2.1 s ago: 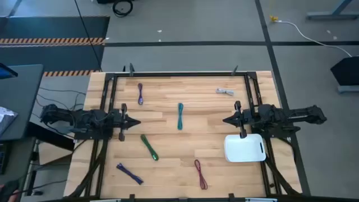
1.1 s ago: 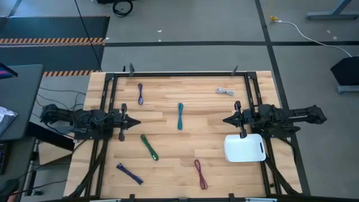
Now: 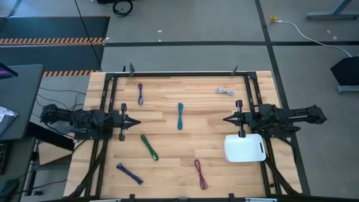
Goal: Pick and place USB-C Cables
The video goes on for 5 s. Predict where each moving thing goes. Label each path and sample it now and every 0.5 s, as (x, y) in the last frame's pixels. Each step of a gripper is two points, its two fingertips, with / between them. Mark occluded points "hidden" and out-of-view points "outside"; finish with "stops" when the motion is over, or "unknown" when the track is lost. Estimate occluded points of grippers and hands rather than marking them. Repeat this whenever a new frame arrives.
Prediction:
robot's left gripper: (141, 122)/(141, 122) (141, 122)/(141, 122) (140, 120)/(140, 120) (139, 116)/(139, 116) (136, 105)/(137, 106) (137, 98)/(140, 104) (140, 88)/(144, 93) (136, 86)/(141, 88) (136, 89)/(143, 91) (137, 93)/(144, 95) (138, 94)/(143, 96)
robot's right gripper: (223, 119)/(223, 119) (225, 117)/(225, 117) (229, 111)/(229, 111) (224, 104)/(225, 97) (200, 89)/(204, 83) (194, 89)/(197, 83) (194, 89)/(197, 83) (192, 95)/(195, 88) (192, 98)/(194, 91) stops

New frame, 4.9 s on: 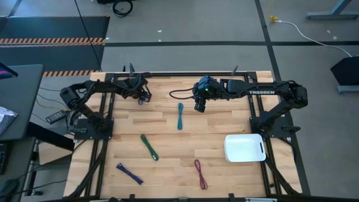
purple coiled cable: (140, 94) (140, 94) (149, 94) (160, 98) (166, 102) (170, 104) (171, 106) (181, 112) (208, 123) (234, 134) (245, 144)
robot's left gripper: (137, 94)/(143, 96) (142, 96)/(143, 96) (149, 96)/(149, 96) (162, 97)/(163, 98) (166, 103)/(167, 104) (170, 105)/(170, 106) (171, 105)/(172, 106) (166, 106)/(167, 110) (162, 111)/(163, 116) stops
robot's right gripper: (192, 98)/(194, 91) (193, 99)/(195, 92) (187, 100)/(189, 93) (179, 104)/(181, 97) (175, 102)/(176, 95) (173, 104)/(174, 96) (173, 99)/(174, 97) (180, 101)/(180, 100) (203, 114)/(203, 114) (227, 132)/(227, 131) (239, 143)/(239, 142)

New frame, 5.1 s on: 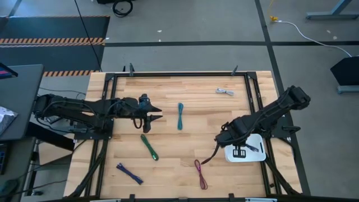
green coiled cable: (150, 148) (150, 148) (150, 148) (150, 148) (150, 148) (150, 148) (150, 148) (153, 147) (165, 139) (167, 134) (168, 128)
robot's left gripper: (162, 111)/(162, 116) (161, 111)/(162, 116) (161, 111)/(162, 116) (157, 111)/(158, 115) (154, 130)/(153, 135) (149, 144)/(145, 148) (148, 141)/(145, 145) (150, 141)/(149, 143) (163, 137)/(163, 138) (169, 125)/(169, 126) (170, 123)/(170, 124)
robot's right gripper: (239, 144)/(239, 143) (240, 144)/(240, 142) (239, 144)/(240, 138) (212, 137)/(213, 130) (201, 136)/(201, 128) (201, 135)/(200, 127) (200, 132)/(200, 125) (199, 133)/(199, 125) (197, 134)/(196, 127) (186, 131)/(185, 124) (176, 126)/(175, 118)

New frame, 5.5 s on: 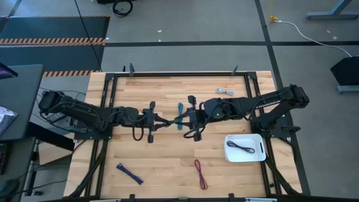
green coiled cable: (170, 123) (178, 121) (199, 120) hidden hidden (248, 146) (247, 151) (242, 154) stops
robot's left gripper: (171, 122)/(170, 124) (170, 119)/(170, 123) (168, 116)/(169, 126) (168, 116)/(169, 126) (168, 117)/(168, 127) (167, 118)/(167, 127) (167, 118)/(167, 127) (166, 115)/(168, 124) (163, 122)/(163, 131) (154, 146)/(151, 155) (139, 169)/(135, 178)
robot's right gripper: (175, 123)/(175, 119) (178, 120)/(178, 119) (199, 121)/(199, 120) (218, 125)/(218, 124) (231, 139)/(231, 138) (243, 145)/(243, 144) (243, 148)/(244, 145) (240, 151)/(241, 143) (208, 149)/(208, 141) (200, 141)/(199, 132) (198, 137)/(198, 128)

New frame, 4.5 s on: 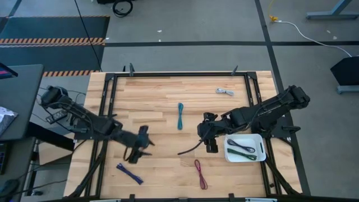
dark blue coiled cable: (130, 174) (130, 174) (130, 174) (137, 166) (146, 155) (156, 145) (162, 139) (168, 134) (170, 134) (183, 122) (206, 118)
robot's left gripper: (154, 146)/(151, 155) (139, 169)/(135, 178) (136, 175)/(132, 184) (134, 169)/(131, 176) (135, 169)/(135, 170) (159, 145)/(159, 146) (172, 134)/(172, 135) (174, 132)/(174, 133) (174, 132)/(175, 133) (170, 128)/(171, 135) (164, 128)/(167, 137)
robot's right gripper: (200, 141)/(199, 132) (198, 137)/(198, 128) (198, 136)/(198, 128) (198, 136)/(198, 128) (198, 136)/(198, 128) (191, 137)/(190, 128) (182, 136)/(180, 127) (179, 134)/(177, 125) (178, 128)/(178, 127) (184, 121)/(184, 120) (206, 116)/(206, 116)

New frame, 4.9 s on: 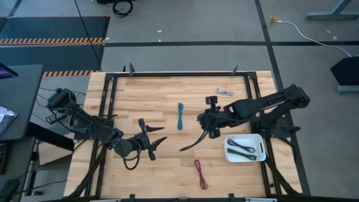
dark blue coiled cable: (206, 118) hidden hidden (225, 123) (222, 117) (233, 135) (241, 144) (242, 148) (241, 153) stops
robot's right gripper: (202, 117)/(202, 116) (225, 125)/(224, 124) (228, 132)/(228, 131) (224, 125)/(223, 124) (221, 117)/(221, 116) (234, 143)/(234, 142) (249, 145)/(249, 144) (244, 146)/(245, 145) (231, 148)/(231, 142) (222, 115)/(224, 109) (218, 99)/(220, 94)

